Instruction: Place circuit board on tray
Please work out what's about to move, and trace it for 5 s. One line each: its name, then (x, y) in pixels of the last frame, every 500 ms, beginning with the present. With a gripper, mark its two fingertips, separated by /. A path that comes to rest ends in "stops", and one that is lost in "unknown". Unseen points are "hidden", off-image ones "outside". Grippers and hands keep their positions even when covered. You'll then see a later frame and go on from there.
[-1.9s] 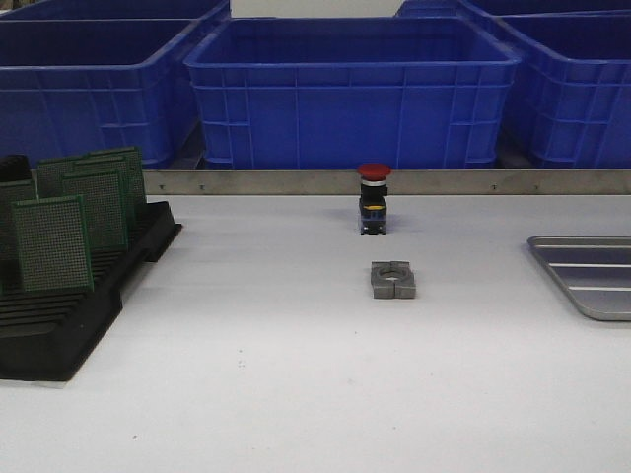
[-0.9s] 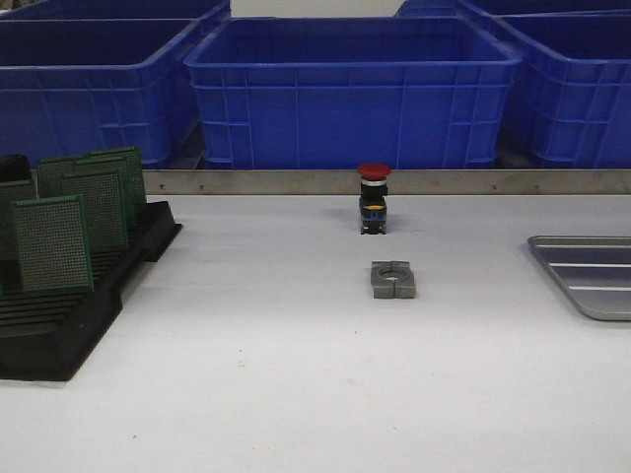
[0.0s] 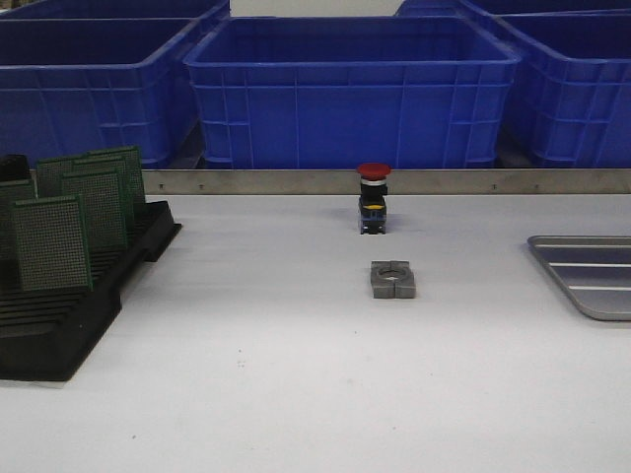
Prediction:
green perforated circuit board: (52, 243) (52, 243) (49, 244) (48, 242) (149, 158) (323, 102) (377, 91) (381, 91) (381, 91) (381, 91) (374, 97)
robot's left gripper: outside (23, 154)/(3, 179) (43, 218)/(27, 242) (27, 228)/(26, 230) (109, 140)/(109, 140) (303, 91)/(302, 91) (346, 87)/(346, 87) stops
robot's right gripper: outside outside outside outside outside outside outside outside outside (457, 96)/(488, 69) (381, 126)/(389, 122)

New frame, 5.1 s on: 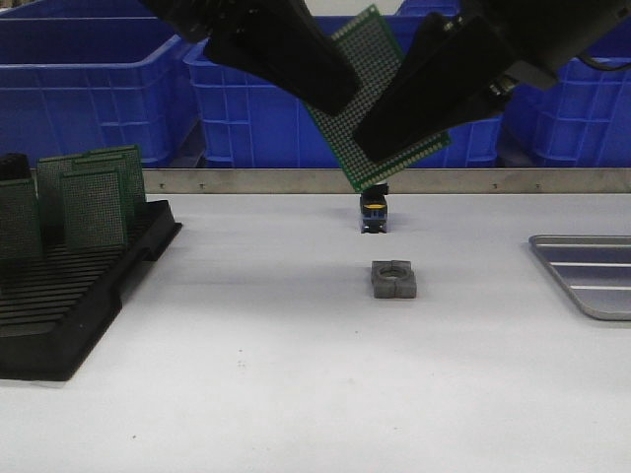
green perforated circuit board: (373, 99) (437, 113) (505, 166) (573, 244) (586, 265) stops
green perforated circuit board: (95, 210) (95, 210) (95, 210) (95, 210) (95, 210) (95, 210) (95, 210) (92, 210) (91, 199) (147, 133) (257, 100)
robot's left gripper: (341, 92)/(341, 93) (329, 62)/(326, 67) (309, 47)/(306, 52) (309, 47)/(306, 52) (264, 90)/(250, 106) (122, 98)/(109, 125) (109, 144)/(101, 171) (109, 190)/(99, 213) (87, 209)/(86, 210) (146, 128)/(146, 129) (268, 93)/(268, 93)
robot's right gripper: (384, 129)/(384, 129) (395, 135)/(396, 135) (581, 188)/(582, 189) (600, 213)/(618, 219) (597, 186)/outside (598, 182)/outside (597, 183)/outside (597, 183)/outside (597, 182)/outside (580, 108)/(629, 117) (439, 95)/(467, 80)

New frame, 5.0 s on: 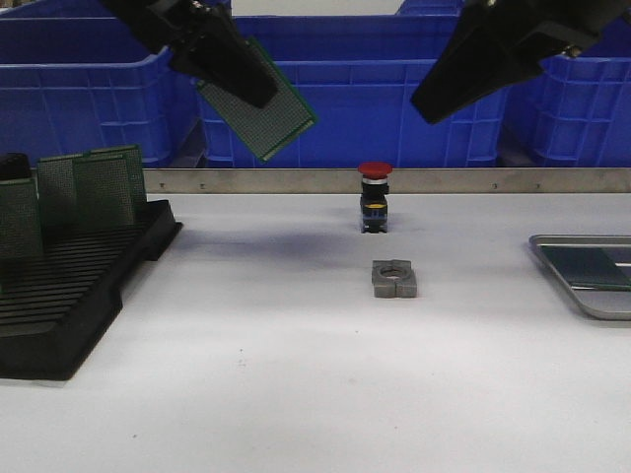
green perforated circuit board: (256, 100) (335, 110) (338, 109) (445, 133) (553, 156) (599, 245) (605, 272) stops
robot's left gripper: (268, 93)/(268, 93) (350, 102)/(350, 103) (353, 103)/(353, 103) (355, 94)/(352, 107) (320, 52)/(321, 62) (320, 51)/(321, 61) (288, 83)/(290, 84) (250, 45)/(250, 45) outside outside outside
robot's right gripper: (439, 94)/(468, 80) (383, 127)/(405, 102) (376, 147)/(381, 144) (379, 146)/(379, 146) (552, 180)/(552, 180) outside outside (607, 58)/(607, 58) outside outside outside

